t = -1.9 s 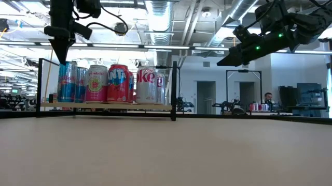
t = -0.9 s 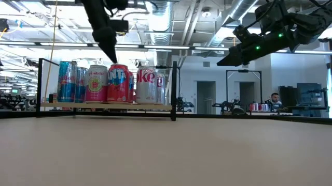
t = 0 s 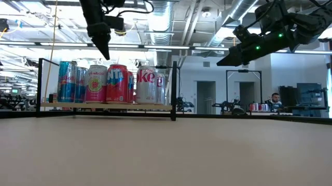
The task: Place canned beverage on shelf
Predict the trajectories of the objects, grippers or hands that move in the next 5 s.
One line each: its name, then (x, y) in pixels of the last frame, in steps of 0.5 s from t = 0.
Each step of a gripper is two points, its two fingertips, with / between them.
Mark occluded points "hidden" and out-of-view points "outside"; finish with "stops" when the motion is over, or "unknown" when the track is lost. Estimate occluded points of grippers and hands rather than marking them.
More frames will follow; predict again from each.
robot's left gripper: (110, 60)/(110, 60) (106, 67)/(106, 67) (105, 67)/(105, 67) (100, 68)/(100, 68) (98, 64)/(98, 64) (96, 64)/(96, 64) (96, 64)/(96, 64) (83, 64)/(83, 64) (83, 67)/(83, 67) (84, 67)/(84, 67) (108, 54)/(108, 54)

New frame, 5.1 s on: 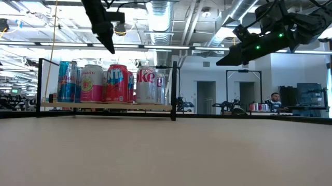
robot's left gripper: (114, 54)/(114, 54) (112, 71)/(112, 71) (111, 72)/(111, 72) (109, 73)/(109, 73) (106, 73)/(106, 73) (104, 74)/(104, 74) (104, 73)/(104, 73) (117, 64)/(117, 64) (124, 59)/(124, 59) (118, 61)/(118, 61) (117, 65)/(117, 65)

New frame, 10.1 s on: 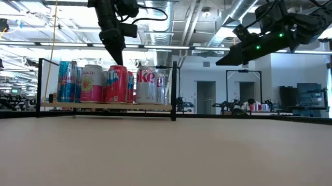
robot's left gripper: (122, 68)/(122, 68) (125, 63)/(125, 63) (125, 65)/(125, 65) (123, 69)/(123, 69) (126, 68)/(126, 68) (125, 68)/(125, 68) (126, 68)/(126, 68) (132, 69)/(132, 69) (128, 70)/(128, 70) (126, 73)/(126, 73) (125, 75)/(125, 75)

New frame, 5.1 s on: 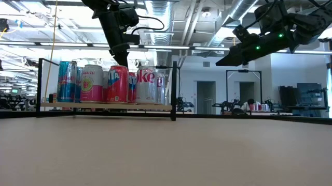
silver Diet Coke can: (146, 85) (146, 85) (146, 85) (147, 85) (151, 85) (150, 85) (149, 85) (149, 85) (150, 85) (153, 86) (153, 86)
robot's left gripper: (125, 74)/(125, 74) (130, 70)/(130, 70) (141, 55)/(141, 55) (145, 61)/(145, 61) (149, 69)/(149, 69) (147, 62)/(147, 62) (141, 52)/(141, 52) (133, 66)/(133, 66) (139, 71)/(139, 71) (142, 74)/(142, 74) (141, 58)/(141, 58)

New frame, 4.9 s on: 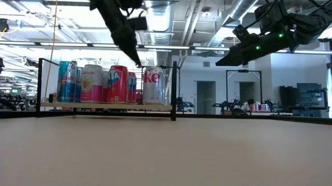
robot's left gripper: (141, 66)/(141, 66) (124, 31)/(124, 31) (89, 3)/(89, 3) (91, 22)/(91, 22) (94, 41)/(94, 41) (94, 53)/(94, 53) (93, 53)/(93, 53) (91, 63)/(91, 63) stops
robot's right gripper: (216, 64)/(216, 64) (208, 46)/(208, 46) outside (239, 16)/(239, 16) (243, 38)/(243, 39) (254, 51)/(254, 52) (265, 61)/(264, 62) stops

